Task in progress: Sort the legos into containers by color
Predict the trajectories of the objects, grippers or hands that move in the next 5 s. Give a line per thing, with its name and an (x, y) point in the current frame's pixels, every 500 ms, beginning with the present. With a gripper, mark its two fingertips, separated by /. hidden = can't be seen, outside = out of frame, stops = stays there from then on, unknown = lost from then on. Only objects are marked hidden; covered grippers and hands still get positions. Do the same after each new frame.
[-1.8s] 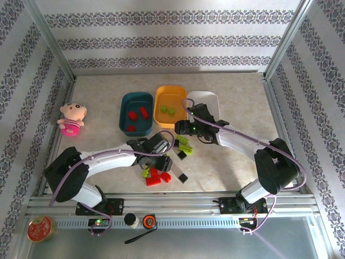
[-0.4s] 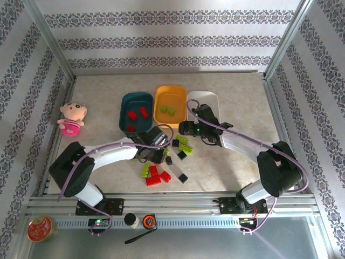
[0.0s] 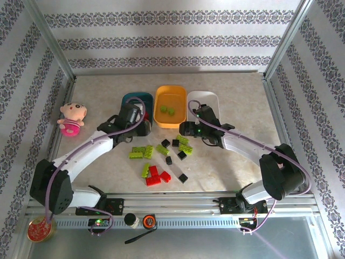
red lego brick: (165, 176) (165, 176) (165, 176) hidden hidden hidden hidden (145, 127) stops
robot's left gripper: (144, 127)/(148, 127) (137, 112)/(143, 111) (132, 104)/(146, 99) (123, 125)/(138, 120) (122, 128)/(138, 123) (119, 133)/(135, 127) (115, 137)/(131, 131) (116, 140)/(132, 134) (128, 144)/(144, 141) (127, 150)/(145, 150) (129, 153)/(143, 154)
robot's right gripper: (182, 128)/(194, 129) (185, 136)/(197, 137) (170, 161)/(181, 155) (163, 180)/(172, 171) (166, 179)/(170, 174) (165, 155)/(169, 152) (138, 123)/(142, 121) (133, 117)/(144, 114) (158, 124)/(170, 122) (168, 135)/(180, 133) (171, 134)/(183, 133)

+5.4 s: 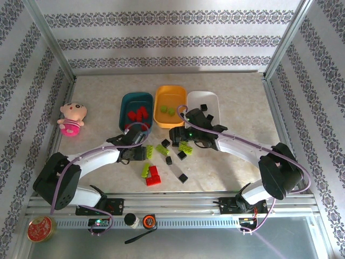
black lego brick: (183, 178) (183, 178) (183, 178) (183, 178) (183, 178) hidden hidden hidden hidden hidden (201, 119)
robot's left gripper: (131, 154)/(142, 155) (144, 131)/(156, 131) (164, 109)/(175, 108) (168, 102)/(181, 101) (159, 99)/(176, 98) (138, 127)/(155, 126) (128, 133)/(146, 131) (129, 136)/(147, 134) (131, 139)/(148, 137) (131, 142)/(148, 140) (130, 144)/(147, 141)
robot's right gripper: (172, 134)/(184, 133) (180, 134)/(193, 134) (188, 141)/(200, 141) (189, 145)/(201, 145) (177, 165)/(189, 161) (179, 180)/(190, 173) (181, 180)/(186, 176) (186, 141)/(190, 139) (198, 117)/(205, 118) (190, 113)/(203, 114) (169, 157)/(181, 151)

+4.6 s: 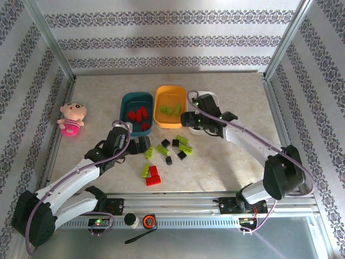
black lego brick: (169, 160) hidden hidden hidden hidden hidden hidden (192, 119) stops
robot's left gripper: (131, 143)/(148, 141) (130, 144)/(147, 142) (130, 145)/(147, 142) (130, 145)/(147, 143) (130, 145)/(147, 143) (130, 146)/(147, 143) (132, 148)/(149, 145) (139, 153)/(153, 153) (145, 152)/(155, 155) (149, 150)/(154, 151) (161, 114)/(167, 114)
robot's right gripper: (184, 119)/(197, 118) (168, 162)/(179, 156) (166, 165)/(176, 160) (167, 162)/(171, 160) (172, 149)/(176, 148) (193, 119)/(196, 119) (191, 118)/(201, 119) (189, 115)/(200, 116) (191, 117)/(202, 118) (193, 119)/(205, 121) (194, 122)/(206, 123)

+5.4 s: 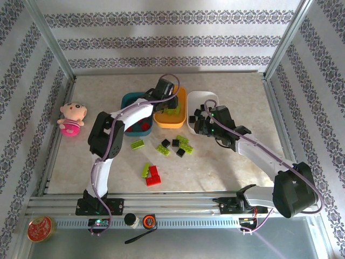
green lego brick: (146, 170) (146, 170) (146, 170) (146, 170) (146, 170) hidden hidden hidden hidden (175, 102) (175, 102)
robot's left gripper: (170, 102)/(175, 102) (169, 98)/(179, 98) (157, 112)/(169, 112) (138, 149)/(149, 149) (140, 164)/(151, 165) (140, 173)/(148, 174) (143, 171)/(146, 171) (156, 132)/(159, 133) (172, 108)/(175, 108) (173, 98)/(182, 97) (163, 104)/(178, 102)
robot's right gripper: (197, 126)/(210, 127) (198, 128)/(211, 130) (192, 130)/(205, 131) (189, 134)/(201, 134) (188, 133)/(201, 134) (189, 133)/(201, 134) (190, 134)/(202, 135) (192, 133)/(204, 134) (193, 134)/(206, 135) (194, 135)/(206, 135) (188, 139)/(201, 139)

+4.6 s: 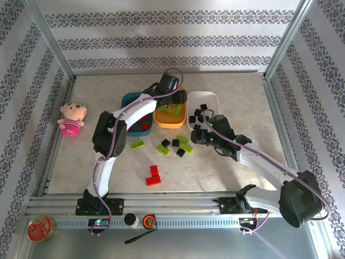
red lego brick: (155, 171) (155, 171) (155, 171) hidden hidden hidden hidden (140, 107) stops
robot's left gripper: (173, 97)/(183, 97) (156, 112)/(172, 111) (128, 138)/(145, 136) (117, 142)/(135, 139) (117, 143)/(135, 140) (115, 143)/(133, 140) (116, 145)/(134, 141) (119, 146)/(137, 143) (137, 157)/(155, 161) (142, 176)/(158, 186) (147, 177)/(157, 187)
robot's right gripper: (194, 135)/(206, 136) (181, 146)/(194, 144) (157, 159)/(168, 152) (147, 174)/(157, 165) (152, 169)/(158, 166) (152, 141)/(157, 139) (140, 112)/(145, 111) (134, 99)/(146, 98) (153, 105)/(166, 105) (166, 113)/(178, 114) (170, 110)/(183, 111)

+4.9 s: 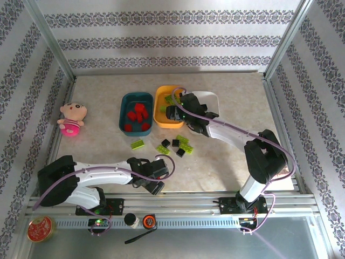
red lego brick: hidden hidden (148, 133) (145, 131) (139, 128) hidden hidden (138, 127) stops
green lego brick: (162, 150) (162, 150) (162, 150) (162, 150) (162, 150) hidden hidden hidden hidden (159, 146) (164, 120)
robot's left gripper: (146, 177)/(158, 187) (151, 179)/(156, 183) (149, 149)/(154, 150) (137, 113)/(142, 112) (131, 110)/(142, 107) (131, 112)/(148, 108) (123, 133)/(139, 128) (122, 137)/(138, 132) stops
robot's right gripper: (169, 110)/(182, 111) (171, 110)/(184, 111) (177, 113)/(190, 114) (180, 117)/(193, 119) (179, 121)/(192, 122) (170, 136)/(182, 133) (158, 151)/(168, 145) (160, 156)/(169, 149) (160, 155)/(166, 150) (162, 156)/(165, 153) (167, 121)/(170, 120)

